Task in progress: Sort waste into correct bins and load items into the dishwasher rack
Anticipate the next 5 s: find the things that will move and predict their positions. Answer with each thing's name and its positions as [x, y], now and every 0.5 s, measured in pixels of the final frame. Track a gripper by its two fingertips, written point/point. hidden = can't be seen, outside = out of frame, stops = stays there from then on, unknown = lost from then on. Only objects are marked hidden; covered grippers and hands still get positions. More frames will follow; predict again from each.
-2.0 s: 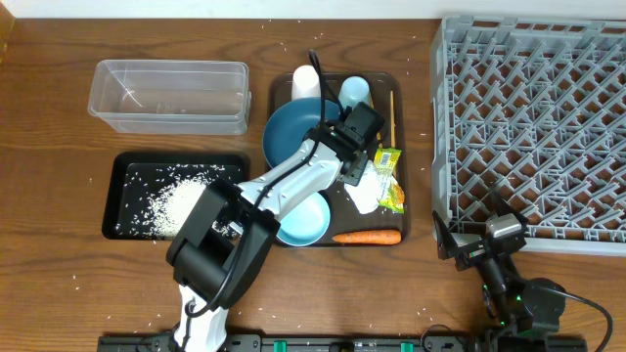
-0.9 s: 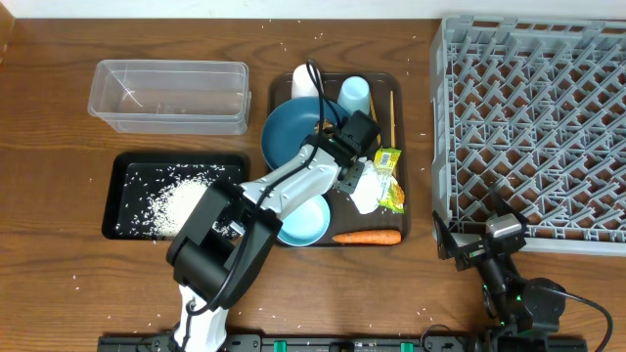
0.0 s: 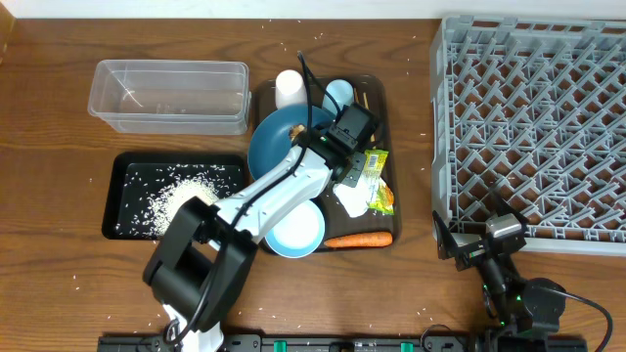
dark blue plate: [294, 149] [282, 148] [270, 147] [252, 153] [230, 164] [208, 175] [207, 180] [220, 180] [237, 178] [271, 167] [279, 154]
brown food piece: [299, 134] hidden hidden hidden hidden hidden hidden hidden [179, 211] hidden [179, 211]
robot's left gripper: [338, 161]/[339, 162] [338, 157]/[339, 158] [329, 143]/[330, 143] [274, 137]/[275, 136] [239, 125]/[239, 124] [204, 146]/[204, 145] [172, 142]/[172, 141] [170, 144]/[170, 143] [247, 155]/[247, 155] [298, 156]/[299, 156] [323, 154]/[324, 155]

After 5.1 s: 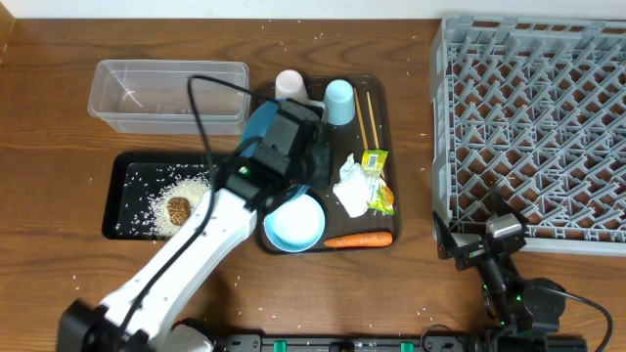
dark blue plate: [280, 151] [284, 144] [291, 145] [301, 146] [310, 144] stops
robot's left gripper: [323, 153]/[324, 153] [329, 141]/[331, 141] [331, 147]/[332, 147] [323, 147]/[341, 150] [315, 164]/[353, 171] [340, 212]/[380, 228] [341, 206]/[371, 241] [345, 216]/[366, 253] [352, 220]/[369, 251] [353, 223]/[368, 248] [360, 221]/[376, 246]

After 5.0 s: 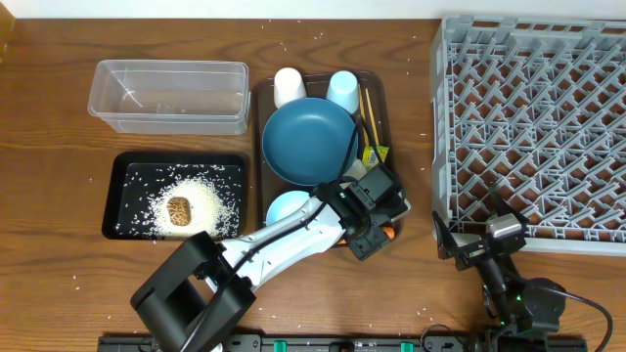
orange carrot: [362, 236] [362, 236] [362, 236] [360, 234] [356, 232] hidden hidden [248, 179] [191, 167] [194, 189] [210, 208]
robot's left gripper: [360, 221]/[376, 246] [358, 218]/[374, 243] [358, 218]/[374, 243] [359, 225]/[368, 239] [361, 229]/[365, 236] [363, 222]/[368, 228] [346, 215]/[351, 222] [271, 167]/[279, 170] [175, 159]/[188, 155] [166, 163]/[178, 157] [171, 172]/[182, 166]

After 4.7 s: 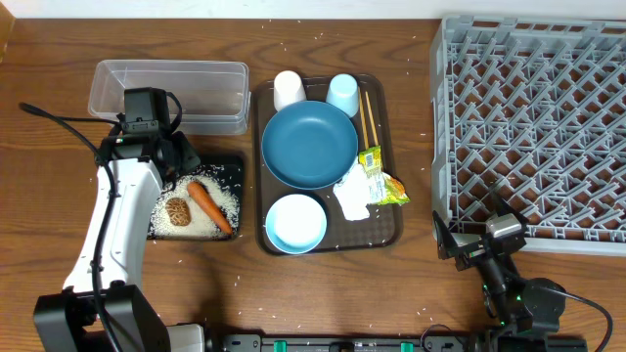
robot's left gripper: [168, 167]/[180, 161] [184, 177]/[195, 171] [234, 184]/[244, 179] [314, 203]/[326, 204] [350, 198]/[374, 201] [357, 204]/[385, 197] [375, 196]/[400, 185] [378, 200]/[400, 188] [378, 205]/[402, 190] [379, 203]/[401, 188] [388, 197]/[392, 194]

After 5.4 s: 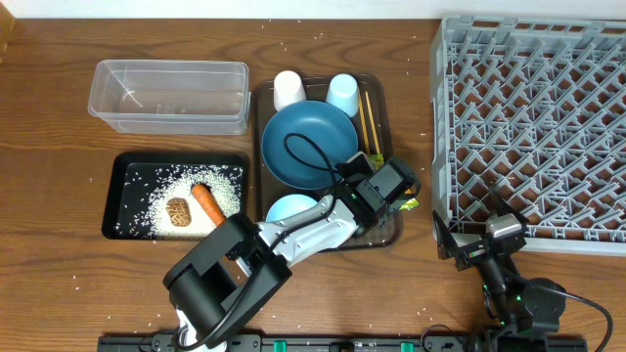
yellow-green wrapper: [390, 183] [395, 186] [399, 188] [398, 187] [399, 188] [400, 188] [402, 189] [404, 185] [390, 168] [296, 108] [178, 67]
robot's left gripper: [390, 196]/[391, 196] [379, 207]/[403, 195] [378, 208]/[406, 197] [376, 206]/[407, 194] [382, 202]/[409, 190] [387, 200]/[404, 191] [393, 198]/[399, 195] [399, 191]/[401, 190] [401, 179]/[402, 179] [291, 118]/[292, 117] [171, 75]/[171, 74]

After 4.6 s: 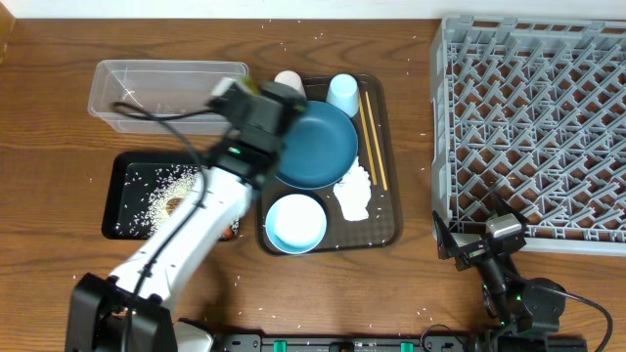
yellow-green wrapper: [264, 94] [156, 61] [209, 80] [212, 90] [214, 99] [215, 105] stops
robot's left gripper: [262, 108]/[262, 107] [161, 73]/[162, 71] [163, 106]/[179, 65] [153, 111]/[179, 73] [203, 159]/[237, 126] [306, 195]/[351, 176] [341, 201]/[380, 177] [334, 206]/[371, 182] [335, 200]/[375, 182] [332, 199]/[372, 183] [340, 201]/[380, 187]

